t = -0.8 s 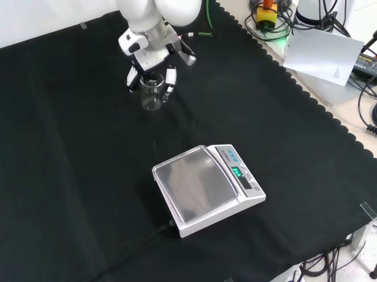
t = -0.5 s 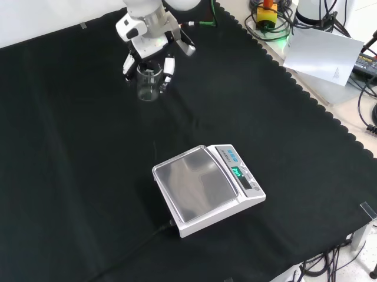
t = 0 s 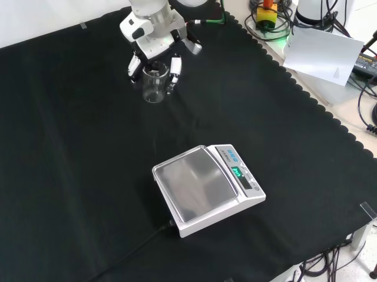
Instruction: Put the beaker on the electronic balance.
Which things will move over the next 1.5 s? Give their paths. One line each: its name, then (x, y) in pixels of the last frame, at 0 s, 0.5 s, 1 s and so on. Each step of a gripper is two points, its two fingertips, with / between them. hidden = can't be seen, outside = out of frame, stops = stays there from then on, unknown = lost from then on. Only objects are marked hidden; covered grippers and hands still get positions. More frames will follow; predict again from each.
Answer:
clear glass beaker: (154, 83) (182, 118) (198, 147) (202, 160)
robot gripper: (135, 84)/(168, 92) (165, 125)/(199, 125) (180, 157)/(216, 152) (184, 172)/(220, 164)

